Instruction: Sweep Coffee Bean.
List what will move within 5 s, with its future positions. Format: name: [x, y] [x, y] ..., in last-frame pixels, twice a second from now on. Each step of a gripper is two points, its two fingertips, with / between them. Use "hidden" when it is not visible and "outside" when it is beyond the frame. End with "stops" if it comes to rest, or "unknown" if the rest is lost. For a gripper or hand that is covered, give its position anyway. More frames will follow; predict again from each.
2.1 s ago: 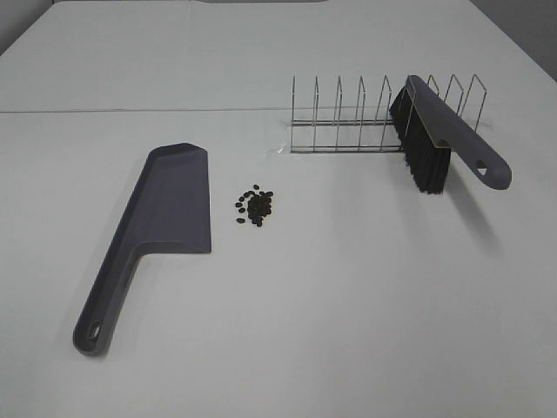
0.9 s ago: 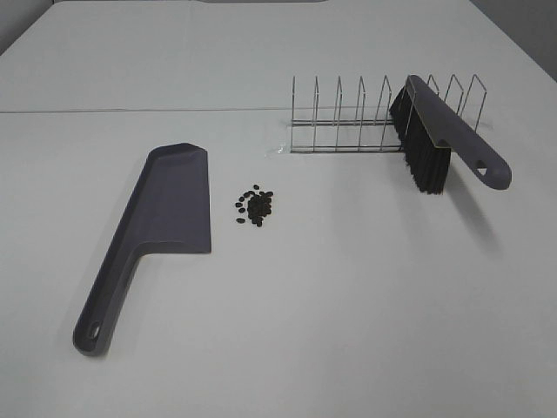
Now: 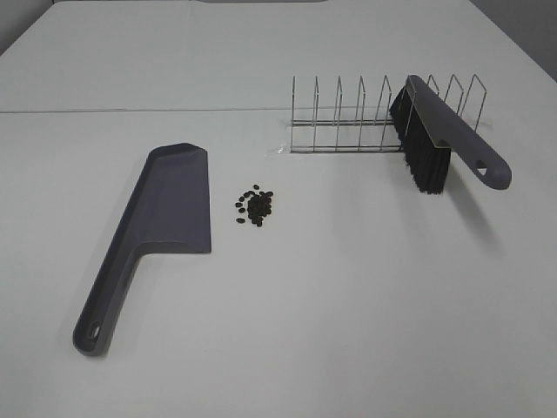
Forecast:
left gripper: outside outside outside outside outside outside outside outside [38, 221]/[106, 226] [68, 260]/[136, 267] [86, 275]/[146, 281]

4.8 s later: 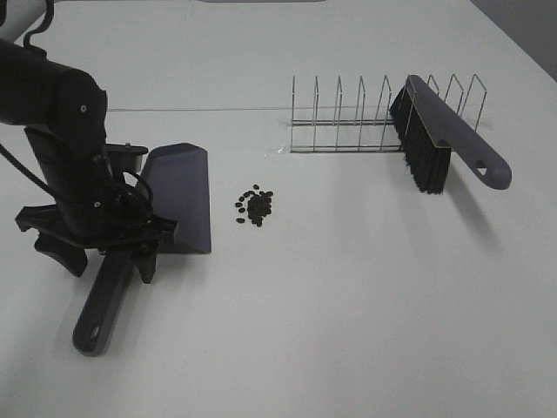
gray dustpan: [153, 228] [158, 230] [153, 208] [138, 163] [136, 168] [135, 171] stops
gray brush with black bristles: [441, 138] [441, 138] [441, 138] [441, 138] [441, 138] [441, 138] [441, 138] [441, 138] [441, 138] [441, 138] [449, 121]
left gripper: [78, 275]/[147, 282] [97, 274]/[143, 280] [100, 252]/[134, 257] [82, 210]/[119, 216] [76, 213]/[115, 220] stops
right gripper: outside outside outside outside outside [538, 34]/[555, 38] [499, 35]/[538, 40] [451, 50]/[496, 51] [428, 86]/[470, 87] [420, 118]/[457, 117] [424, 116]/[457, 111]

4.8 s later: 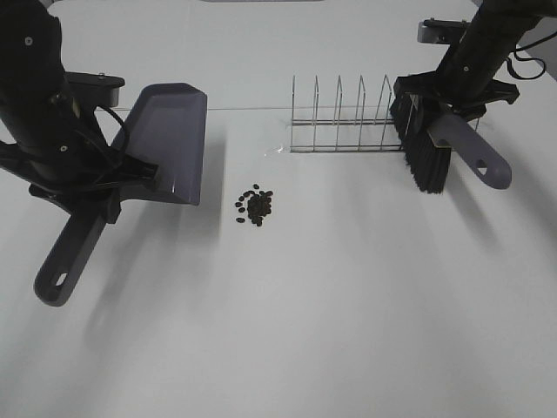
gray dustpan: [134, 172] [134, 173] [132, 177] [120, 205] [127, 231] [141, 236] [144, 240] stops
gray brush with black bristles: [441, 138] [459, 96] [475, 59] [474, 67] [443, 138] [396, 184] [354, 205] [299, 202] [243, 200] [262, 156] [372, 90]
pile of coffee beans: [256, 206] [256, 206] [256, 206] [256, 206] [256, 206] [256, 206] [241, 208] [205, 213] [169, 218] [155, 223] [155, 223]
left gripper: [73, 214]/[112, 223] [73, 214]/[112, 223] [71, 217]/[111, 226] [59, 242]/[98, 252] [68, 268]/[104, 277] [84, 275]/[118, 284] [86, 279]/[120, 289] stops
right gripper: [418, 132]/[451, 129] [435, 92]/[466, 85] [449, 58]/[480, 47] [445, 66]/[482, 54] [403, 133]/[442, 123] [359, 174]/[393, 166] [322, 195]/[353, 186] [267, 192]/[299, 183] [212, 190]/[245, 181] [225, 152]/[258, 142] [325, 88]/[360, 76]

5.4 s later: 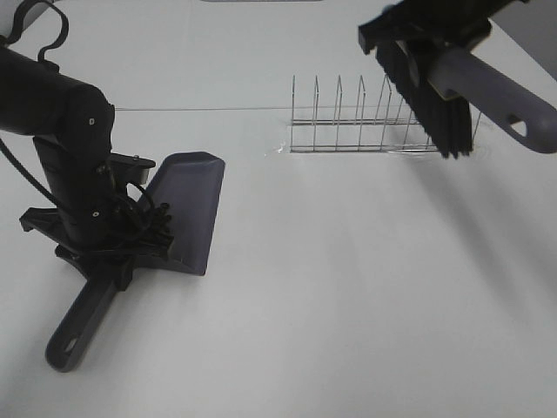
gray dustpan: [146, 241] [147, 241] [147, 241] [148, 240] [149, 239] [150, 239] [150, 238] [152, 236] [167, 206] [172, 216] [177, 226]
gray brush with black bristles: [460, 87] [463, 113] [466, 138] [469, 161] [462, 146] [456, 134] [452, 137] [440, 142] stops
pile of coffee beans: [156, 224] [156, 223] [156, 223] [157, 223] [158, 222] [158, 222] [159, 222] [160, 219] [169, 191] [172, 202] [175, 214]
left gripper: [90, 280]/[123, 291] [90, 280]/[124, 291] [91, 280]/[124, 290] [91, 279]/[125, 290] [92, 279]/[126, 289] [93, 279]/[127, 288] [93, 279]/[127, 288] [95, 276]/[129, 285] [111, 253]/[145, 258] [106, 234]/[148, 239] [101, 215]/[150, 220]
right gripper: [413, 85]/[449, 73] [422, 109]/[456, 98] [430, 133]/[463, 124] [437, 155]/[470, 146] [432, 140]/[464, 133] [427, 128]/[458, 122] [424, 128]/[457, 121] [422, 125]/[465, 122] [426, 86]/[474, 85] [433, 75]/[484, 74] [440, 63]/[493, 62]

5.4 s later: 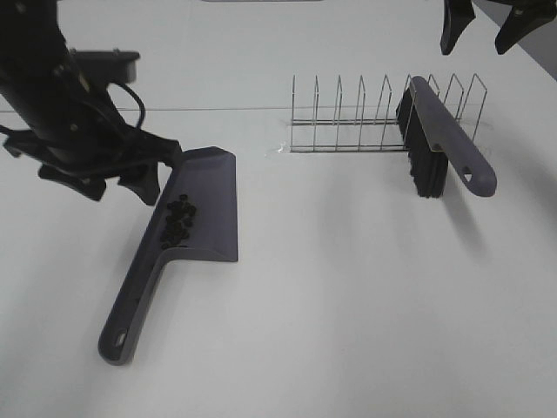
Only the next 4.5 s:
right gripper: [446, 54]/[500, 53] [512, 119]/[543, 118] outside outside outside outside outside outside outside outside

